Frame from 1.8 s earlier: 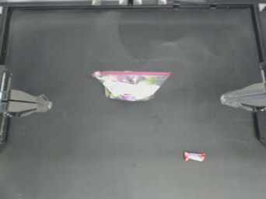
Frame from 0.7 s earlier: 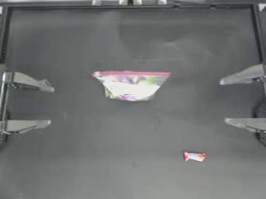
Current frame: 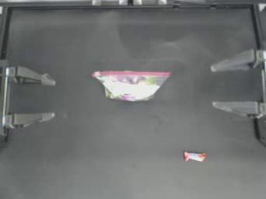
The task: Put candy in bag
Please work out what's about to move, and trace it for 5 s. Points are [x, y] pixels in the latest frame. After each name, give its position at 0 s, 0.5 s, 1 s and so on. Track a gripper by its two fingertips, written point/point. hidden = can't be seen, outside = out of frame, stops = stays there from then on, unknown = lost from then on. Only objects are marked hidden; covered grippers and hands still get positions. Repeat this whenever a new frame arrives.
left gripper: [55, 83]/[54, 115] [54, 83]/[54, 114] [52, 82]/[53, 113] [50, 81]/[50, 112] [48, 82]/[49, 112] stops
right gripper: [212, 69]/[213, 104] [183, 53]/[185, 87] [154, 37]/[155, 70] [132, 34]/[131, 64] [116, 37]/[116, 64] [109, 44]/[110, 69] [101, 53]/[103, 77] [96, 59]/[99, 81] [95, 62]/[98, 82] [94, 65]/[97, 82] [94, 67]/[96, 82]

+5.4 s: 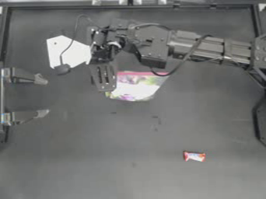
left gripper: [47, 82]/[49, 111] [47, 82]/[49, 111] [47, 82]/[49, 111] [47, 83]/[49, 112] [47, 83]/[49, 112] [48, 83]/[50, 111] [49, 81]/[52, 109] [51, 79]/[54, 107] [55, 78]/[59, 104] [72, 74]/[77, 99] [83, 66]/[90, 88]
right gripper: [93, 68]/[95, 83] [94, 70]/[95, 83] [94, 73]/[96, 81] [95, 75]/[95, 79] [95, 75]/[95, 78] [95, 74]/[96, 77] [96, 74]/[96, 77] [96, 74]/[96, 77] [97, 74]/[97, 77] [101, 74]/[101, 76] [103, 74]/[103, 76]

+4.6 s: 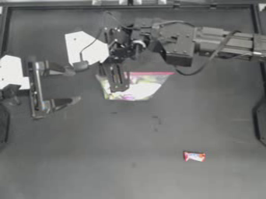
left gripper: [75, 73]/[81, 98] [85, 64]/[92, 86] [88, 66]/[94, 86] [92, 67]/[97, 85] [96, 69]/[99, 84] [97, 73]/[99, 80] [98, 76]/[98, 78] [96, 76]/[96, 78] [97, 79]/[97, 81] stops
right gripper: [102, 74]/[102, 76] [103, 74]/[104, 76] [103, 74]/[104, 76] [103, 74]/[104, 76] [103, 74]/[104, 77] [103, 74]/[104, 77] [103, 74]/[104, 77] [103, 75]/[103, 77] [104, 78]/[104, 81] [110, 77]/[110, 80] [116, 77]/[117, 79]

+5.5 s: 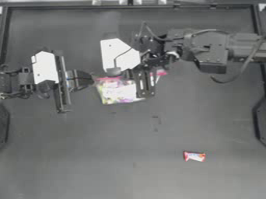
clear candy bag with pink zipper: [129, 88] [129, 87] [130, 87] [131, 87] [132, 87] [133, 87] [136, 86] [140, 87] [139, 95] [137, 103] [135, 107]
left gripper: [97, 79]/[97, 81] [97, 79]/[97, 81] [97, 79]/[98, 81] [98, 79]/[98, 81] [98, 79]/[99, 81] [99, 79]/[100, 81] [102, 79]/[102, 81] [105, 77]/[105, 79] [104, 86]/[104, 88] [103, 95]/[103, 97] [103, 99]/[103, 101]
right gripper: [123, 76]/[123, 79] [134, 75]/[134, 77] [144, 73]/[145, 76] [154, 72]/[154, 75] [163, 71]/[163, 74] [169, 71]/[169, 74] [173, 71]/[173, 74] [175, 73]/[176, 76] [173, 82]/[173, 85] [170, 91]/[171, 94] [167, 98]/[168, 101]

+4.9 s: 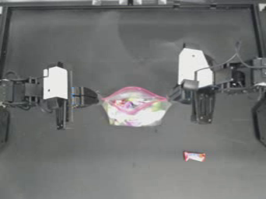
clear candy bag with pink zipper: [135, 107] [134, 109] [134, 110] [133, 112] stops
left gripper: [102, 98]/[102, 100] [105, 102]/[105, 104] [107, 106]/[107, 108] [109, 109]/[109, 111] [111, 110]/[111, 112] [114, 111]/[114, 113] stops
right gripper: [168, 98]/[168, 100] [165, 102]/[166, 104] [163, 106]/[164, 108] [162, 109]/[162, 111] [161, 110]/[161, 113] [160, 112]/[161, 114] [166, 106]/[166, 116] [174, 97]/[175, 118] [188, 92]/[188, 121] [204, 100]/[205, 129] [209, 120]/[209, 146]

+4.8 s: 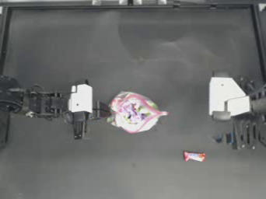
red and white wrapped candy: [194, 157] [194, 157] [194, 157] [194, 157] [195, 155] [195, 154] hidden [170, 123] [151, 112] [142, 110] [136, 112]
right gripper: [210, 111]/[211, 138] [206, 134]/[207, 158] [197, 142]/[199, 164] [193, 146]/[195, 166] [193, 148]/[195, 162] [194, 150]/[196, 157] [194, 146]/[195, 152] [175, 125]/[174, 131] [150, 109]/[149, 115] [141, 108]/[141, 113] [136, 109]/[135, 115]

